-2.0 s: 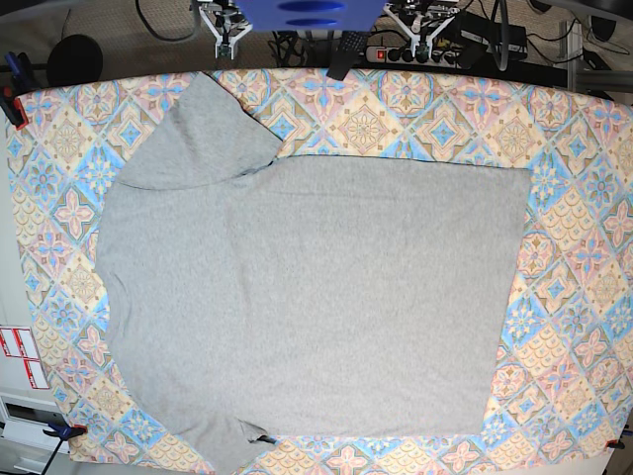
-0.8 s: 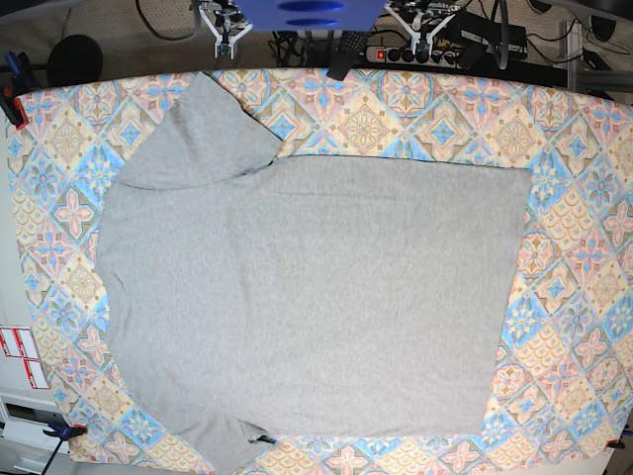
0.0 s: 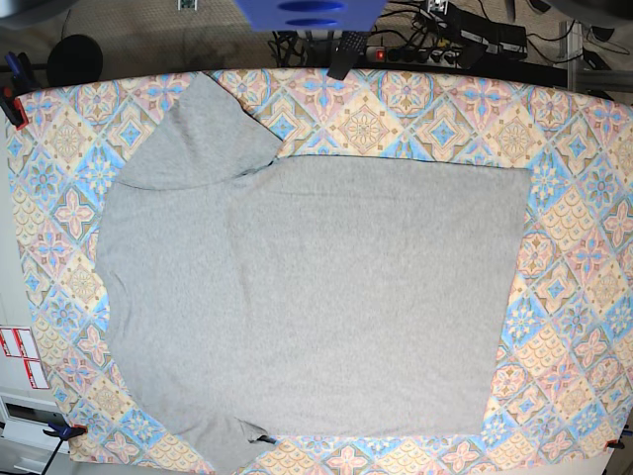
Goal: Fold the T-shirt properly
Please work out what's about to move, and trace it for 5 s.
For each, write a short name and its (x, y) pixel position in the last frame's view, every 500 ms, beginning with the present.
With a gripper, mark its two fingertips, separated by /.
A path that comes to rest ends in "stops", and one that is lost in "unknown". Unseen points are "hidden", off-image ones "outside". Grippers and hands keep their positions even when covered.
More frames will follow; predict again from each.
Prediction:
robot's left gripper: outside outside (444, 44)/(443, 44) (468, 101)/(456, 100) (499, 155)/(485, 160) (504, 155)/(496, 164) (498, 165)/(491, 175) (489, 178)/(483, 189) (475, 176)/(474, 176) (475, 169)/(474, 170) (474, 169)/(474, 170)
robot's right gripper: outside outside (172, 14)/(171, 14) (141, 62)/(140, 62) (143, 77)/(143, 77) (144, 83)/(143, 83) (150, 79)/(150, 79) (148, 87)/(148, 87) (148, 87)/(147, 87) (158, 107)/(144, 106) (194, 122)/(176, 116)

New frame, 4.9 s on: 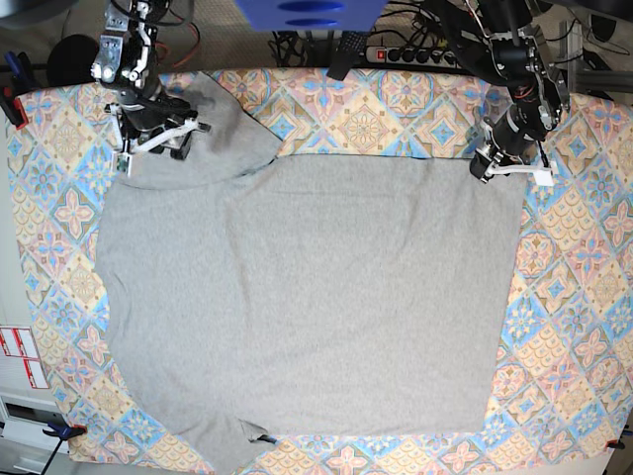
grey T-shirt: (300, 283) (300, 283) (300, 283) (300, 283) (299, 281) (297, 271) (300, 248) (302, 233) (301, 253) (300, 272) (300, 287)
robot's left gripper: (474, 169)/(474, 169) (475, 169)/(474, 170) (475, 169)/(474, 169) (474, 169)/(474, 169) (475, 169)/(474, 169) (476, 153)/(475, 153) (481, 113)/(480, 113) (490, 104)/(490, 105) (497, 197)/(497, 198) (487, 244)/(487, 244) (489, 271)/(488, 272)
robot's right gripper: (189, 141)/(171, 135) (194, 118)/(176, 112) (184, 128)/(167, 121) (192, 125)/(175, 118) (207, 124)/(197, 121) (175, 101)/(174, 101) (162, 70)/(161, 70) (158, 82)/(157, 81) (151, 173)/(150, 173) (156, 236)/(155, 236) (173, 274)/(170, 272)

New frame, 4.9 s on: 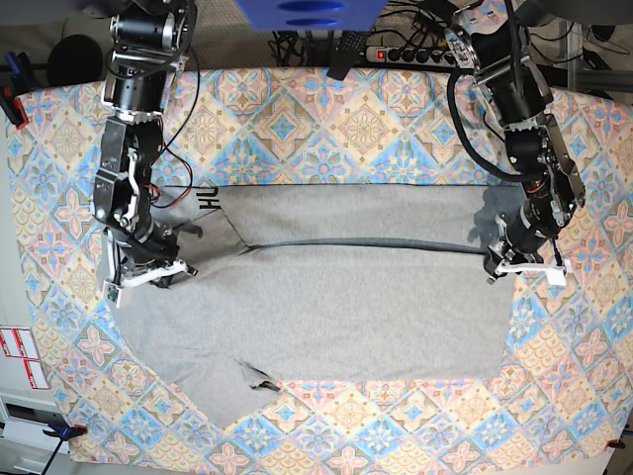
grey T-shirt: (300, 287) (300, 287) (300, 287) (300, 287) (300, 287) (300, 287) (300, 287) (293, 263) (290, 219) (292, 201) (292, 201)
robot's left gripper: (489, 270)/(489, 271) (490, 236)/(477, 253) (502, 167)/(493, 188) (499, 187)/(494, 210) (486, 206)/(485, 207) (483, 204)/(482, 206) (483, 204)/(482, 205) (489, 185)/(489, 187) (501, 125)/(500, 126) (501, 110)/(497, 119) (534, 101)/(528, 119)
robot's right gripper: (174, 271)/(173, 270) (150, 235)/(138, 228) (144, 189)/(130, 183) (144, 189)/(130, 183) (131, 182)/(118, 175) (140, 181)/(132, 162) (147, 202)/(141, 183) (139, 179)/(139, 178) (123, 111)/(123, 110) (128, 111)/(122, 95) (82, 116)/(77, 99)

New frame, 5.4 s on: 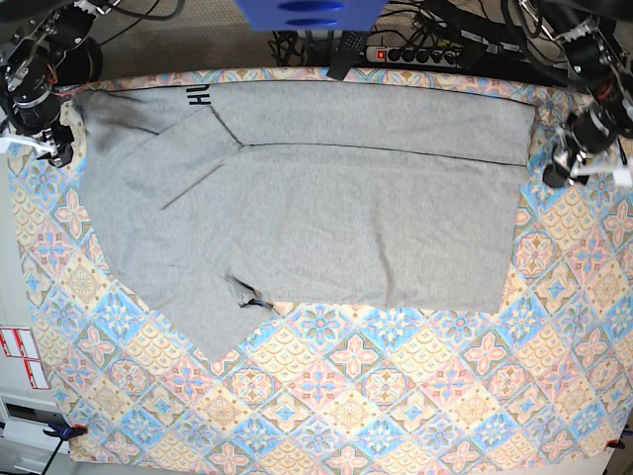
robot's left gripper: (552, 171)/(544, 188) (528, 262)/(511, 276) (512, 276)/(494, 289) (501, 280)/(481, 290) (499, 279)/(480, 289) (515, 271)/(496, 281) (483, 274)/(464, 283) (478, 271)/(476, 272) (482, 251)/(480, 252) (486, 236)/(484, 237) (483, 233)/(481, 234)
robot's right gripper: (79, 160)/(73, 143) (119, 237)/(107, 223) (137, 242)/(123, 230) (137, 247)/(123, 234) (137, 246)/(123, 234) (139, 246)/(125, 234) (139, 245)/(125, 233) (149, 246)/(135, 234) (147, 280)/(124, 265) (136, 257)/(113, 243) (134, 252)/(111, 240)

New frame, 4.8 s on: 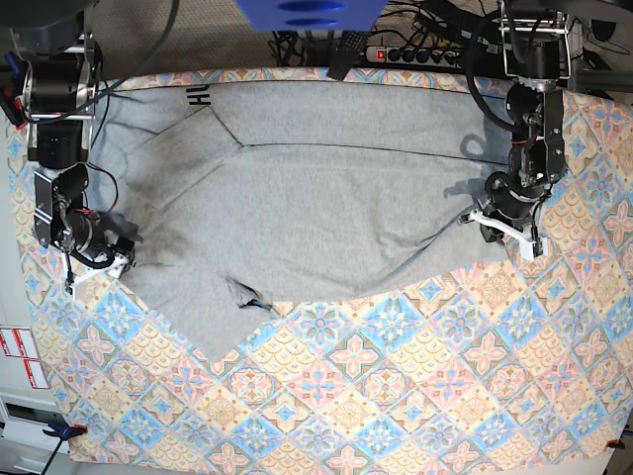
grey T-shirt: (286, 194) (286, 194) (286, 194) (286, 194) (286, 186) (286, 173) (286, 160) (294, 145) stops
robot's left gripper: (485, 234)/(483, 235) (482, 233)/(480, 234) (482, 233)/(480, 234) (482, 233)/(480, 234) (480, 235)/(478, 235) (509, 205)/(507, 205) (505, 184)/(504, 184) (539, 186)/(537, 186) (516, 155)/(514, 155) (518, 155)/(507, 157) (521, 155)/(502, 160)
robot's right gripper: (135, 251)/(113, 240) (121, 253)/(99, 241) (121, 245)/(97, 236) (141, 244)/(130, 242) (124, 227)/(122, 226) (119, 214)/(116, 214) (93, 193)/(90, 192) (97, 182)/(93, 182) (99, 175)/(96, 174) (105, 169)/(90, 167) (110, 214)/(94, 213)

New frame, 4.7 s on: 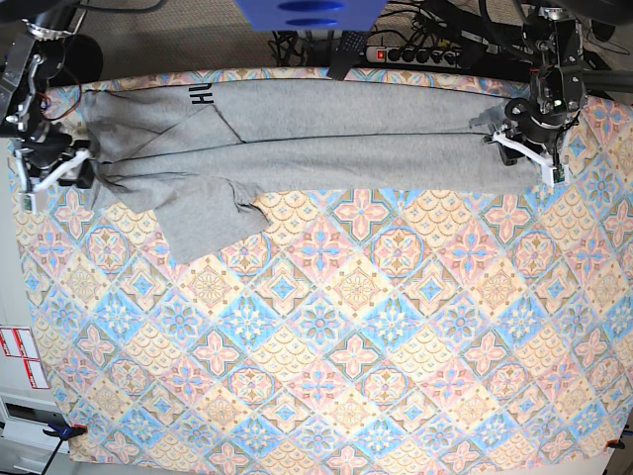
robot's left gripper: (523, 154)/(502, 159) (516, 156)/(497, 162) (513, 155)/(494, 161) (514, 157)/(495, 162) (514, 156)/(494, 162) (514, 156)/(495, 162) (513, 158)/(494, 164) (514, 163)/(495, 169) (514, 166)/(495, 172) (515, 164)/(495, 170) (549, 155)/(518, 160)
robot's right gripper: (96, 172)/(80, 170) (144, 221)/(127, 224) (169, 232)/(149, 238) (179, 223)/(160, 228) (195, 220)/(180, 226) (199, 203)/(197, 203) (171, 165)/(169, 166) (172, 107)/(170, 108) (173, 83)/(171, 83) (141, 110)/(126, 111) (189, 152)/(173, 155)

